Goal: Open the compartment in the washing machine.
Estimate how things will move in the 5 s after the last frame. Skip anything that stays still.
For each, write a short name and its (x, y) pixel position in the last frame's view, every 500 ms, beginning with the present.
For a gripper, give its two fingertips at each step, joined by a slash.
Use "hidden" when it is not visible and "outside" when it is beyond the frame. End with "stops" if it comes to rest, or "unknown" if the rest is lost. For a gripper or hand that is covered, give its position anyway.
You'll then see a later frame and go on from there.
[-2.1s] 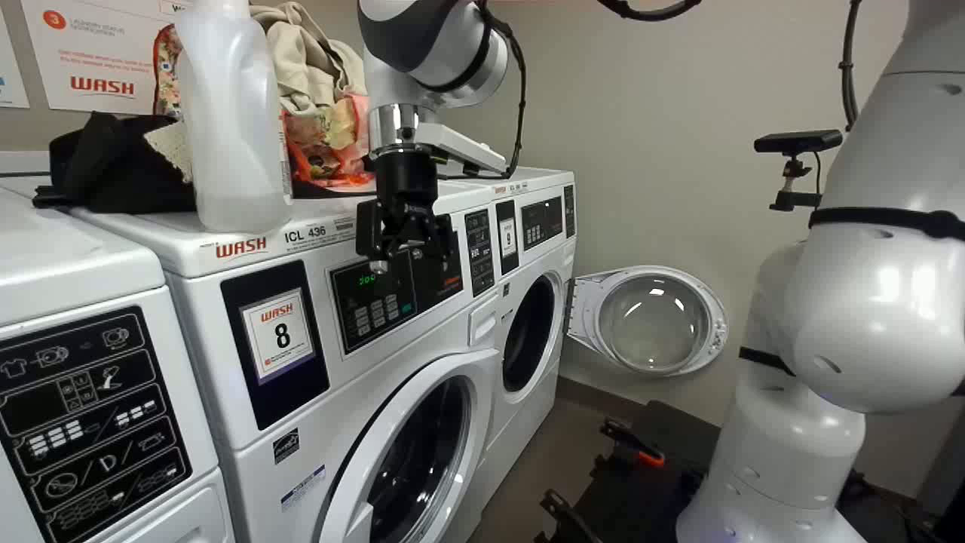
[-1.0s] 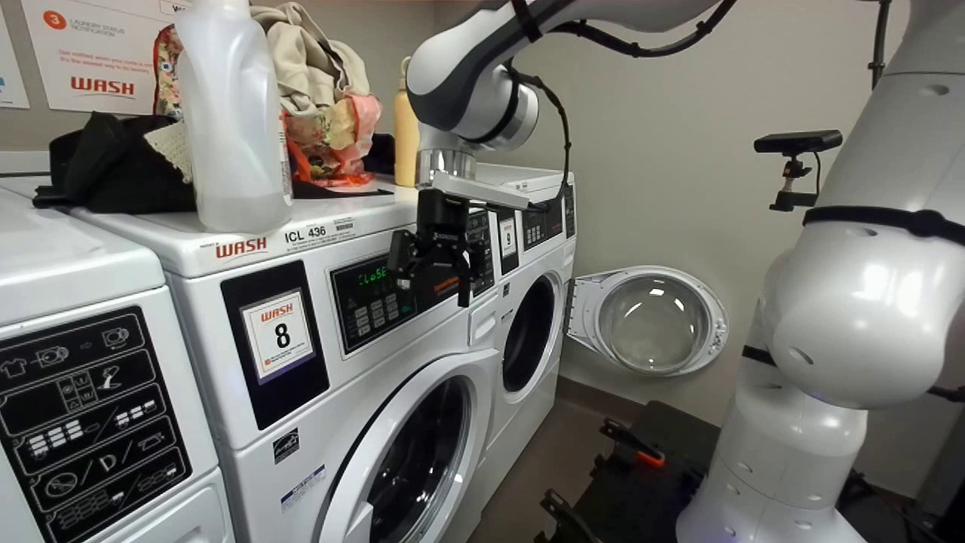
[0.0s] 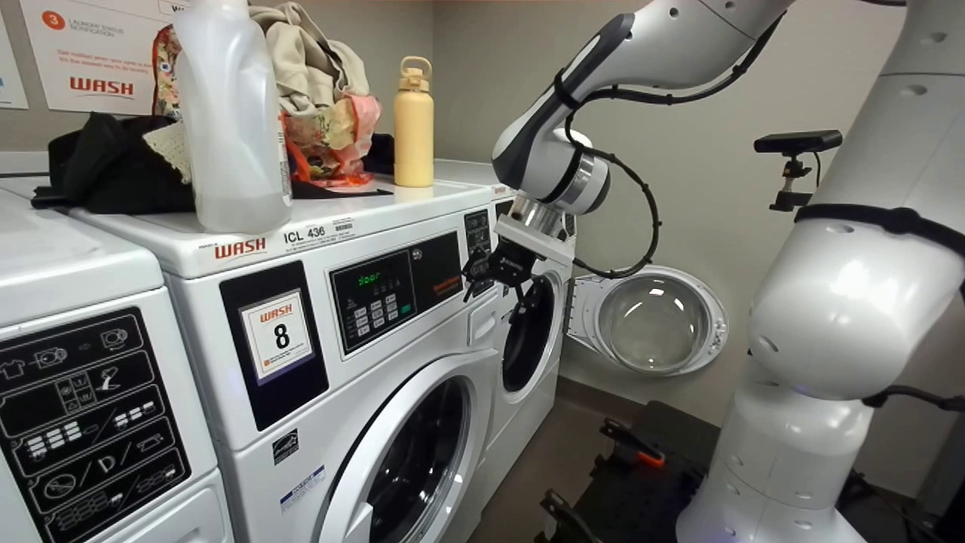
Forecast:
gripper: (509, 321)/(468, 302) (535, 310)/(498, 289) (546, 296)/(512, 275) (546, 297)/(512, 276) (543, 306)/(510, 285) (541, 313)/(509, 292) (539, 319)/(509, 299) (532, 322)/(504, 300) (525, 329)/(498, 306) (518, 329)/(492, 305) (514, 327)/(489, 302)

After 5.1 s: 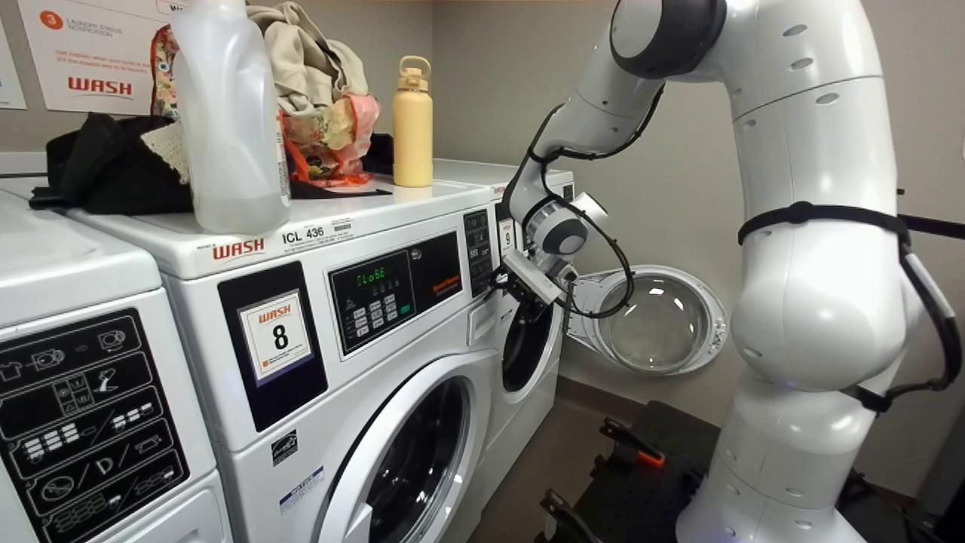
gripper: (513, 327)/(488, 302) (512, 329)/(486, 305) (511, 329)/(485, 305) (509, 331)/(484, 306) (510, 330)/(485, 307) (513, 328)/(486, 306) (515, 326)/(487, 306) (519, 331)/(488, 313) (514, 352)/(484, 332) (517, 343)/(490, 319) (510, 336)/(483, 312)

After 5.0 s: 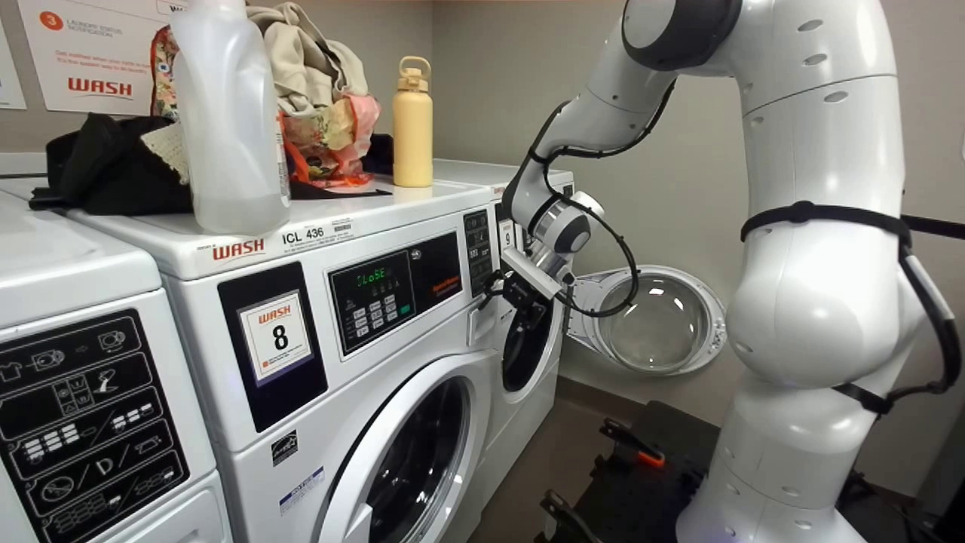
white detergent drawer: (482, 321) (482, 321) (482, 321) (482, 321) (482, 321) (486, 322) (492, 323) (495, 325) stops
gripper: (510, 336)/(483, 312) (503, 335)/(476, 310) (502, 335)/(475, 310) (502, 337)/(475, 312) (502, 337)/(475, 313) (507, 334)/(478, 313) (517, 346)/(485, 329) (521, 347)/(489, 330) (536, 351)/(502, 335) (545, 350)/(511, 335) (548, 347)/(513, 333)

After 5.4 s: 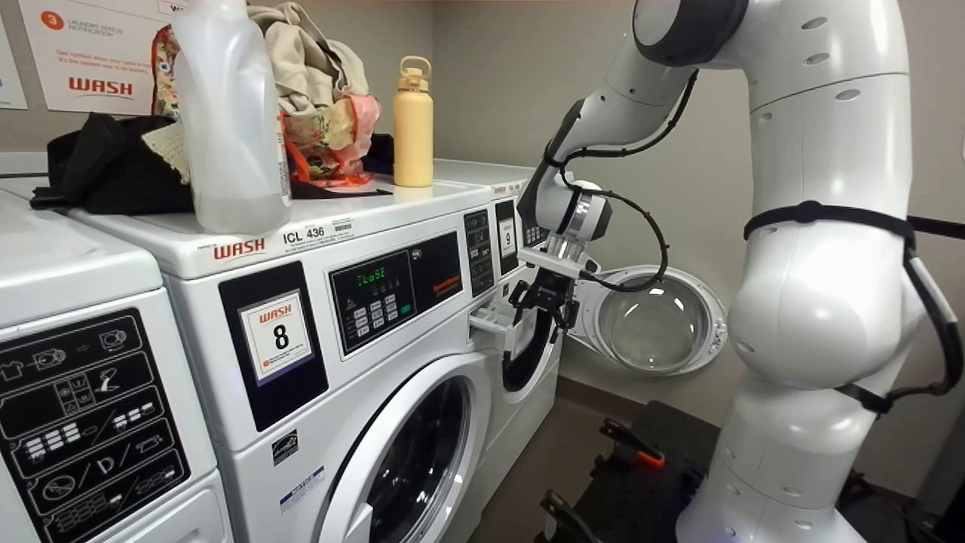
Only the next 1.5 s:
gripper: (552, 343)/(518, 328) (571, 346)/(534, 334) (574, 332)/(539, 317) (574, 282)/(542, 264)

